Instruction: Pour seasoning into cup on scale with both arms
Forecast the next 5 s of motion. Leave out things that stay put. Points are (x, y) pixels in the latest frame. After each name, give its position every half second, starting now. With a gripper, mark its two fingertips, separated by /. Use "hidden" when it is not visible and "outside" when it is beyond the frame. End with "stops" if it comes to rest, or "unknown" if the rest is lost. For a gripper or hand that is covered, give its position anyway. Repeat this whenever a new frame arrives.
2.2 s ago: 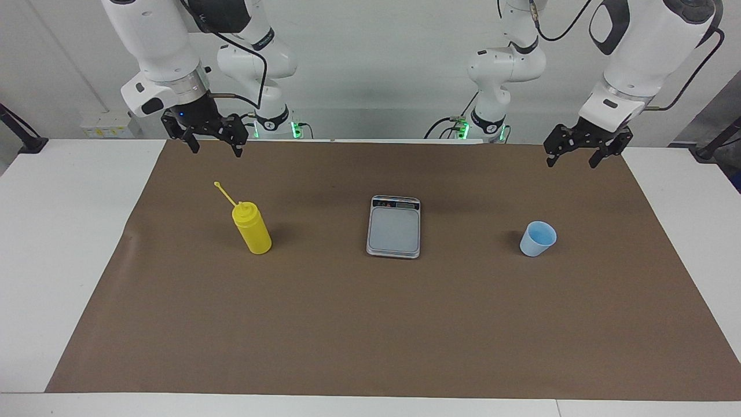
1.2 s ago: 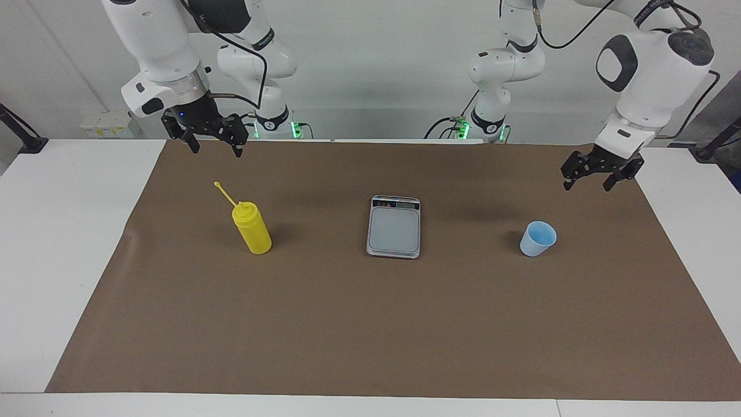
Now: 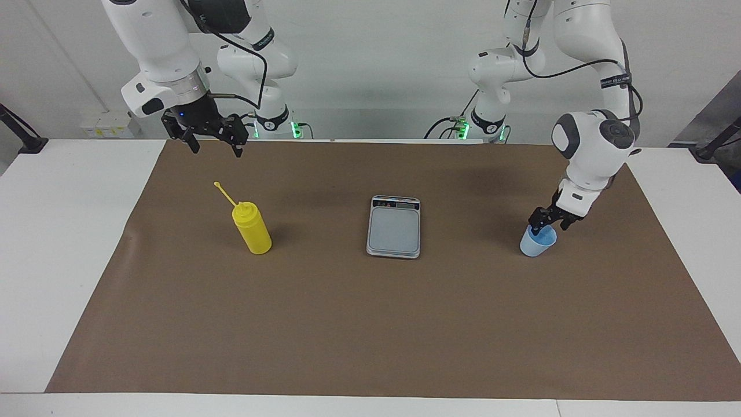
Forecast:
light blue cup: (537, 239) (535, 235) (552, 224) (503, 212) (429, 215) (403, 215) (396, 218) stops
robot's left gripper: (537, 234)/(565, 229) (543, 235)/(552, 234) (569, 224)/(570, 223) (527, 211)/(529, 211) (440, 215)/(441, 215) (416, 214)/(417, 214) (406, 218)/(407, 218) (402, 221)/(406, 221) (418, 220)/(448, 215) (501, 207)/(537, 205) (555, 189)/(594, 189)
robot's right gripper: (198, 150)/(238, 154) (198, 150)/(238, 154) (198, 150)/(238, 154) (198, 150)/(238, 154) (198, 150)/(238, 154) (195, 151)/(235, 155) (196, 164)/(235, 168) (194, 176)/(234, 176) (184, 181)/(221, 174) (183, 191)/(214, 174) (192, 209)/(217, 187)

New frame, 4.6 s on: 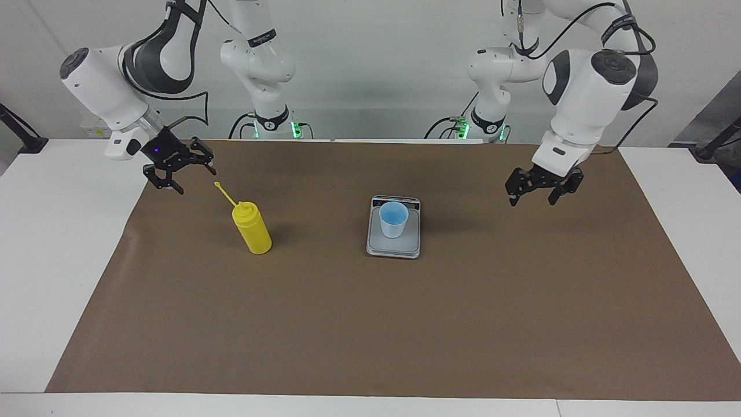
yellow squeeze bottle: (251, 227) (251, 227) (253, 227) (255, 228) (264, 230) (283, 234) (302, 238) (317, 235) (329, 237) (354, 227) (358, 216)
robot's left gripper: (512, 205)/(548, 203) (560, 185)/(599, 185) (568, 166)/(609, 167) (569, 162)/(610, 162) stops
robot's right gripper: (184, 192)/(214, 175) (194, 212)/(219, 190) (225, 235)/(247, 210) (251, 244)/(274, 220) (262, 246)/(279, 229) (282, 251)/(296, 237) (296, 255)/(308, 241) (316, 250)/(326, 236) (327, 252)/(332, 238) (356, 241)/(353, 230) (362, 230)/(355, 220)

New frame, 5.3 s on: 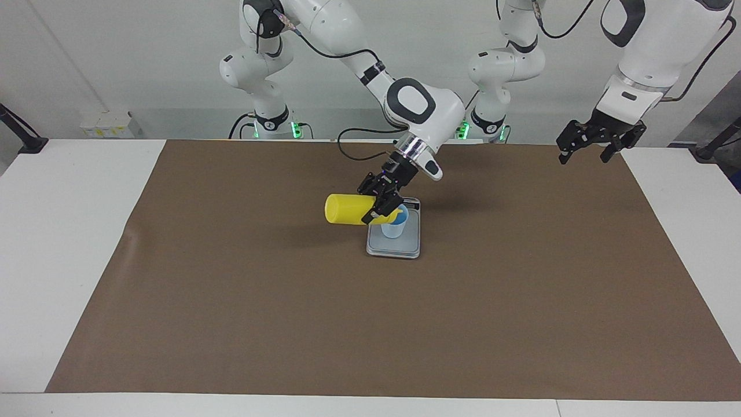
yellow squeeze bottle: (360, 210) (353, 205) (355, 207) (327, 208) (299, 212) (298, 231) (285, 241) (279, 241) (276, 241) (272, 241) (265, 238)
robot's right gripper: (363, 223)/(355, 214) (356, 218)/(348, 210) (359, 219)/(350, 212) (330, 222)/(330, 212) (295, 225)/(304, 212) (293, 247)/(305, 232) (285, 257)/(297, 241) (280, 256)/(291, 243) (269, 259)/(290, 235) (257, 258)/(281, 232) (246, 253)/(267, 227)

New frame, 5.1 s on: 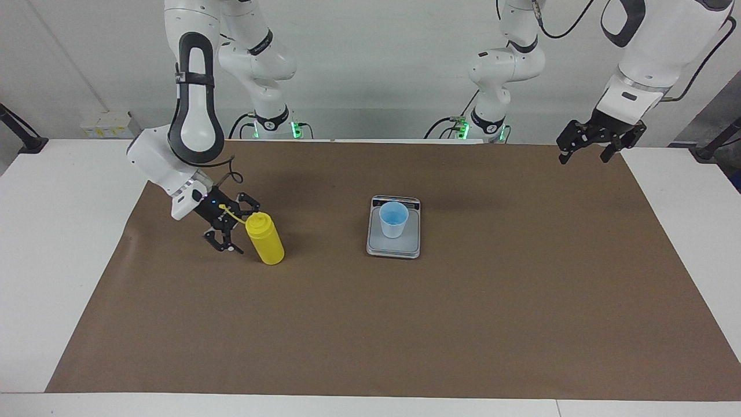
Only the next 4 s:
robot's right gripper: (243, 252)/(264, 226) (212, 244)/(233, 218) (182, 230)/(209, 205) (221, 204)/(254, 184) (234, 186)/(275, 176) (215, 175)/(255, 175) stops

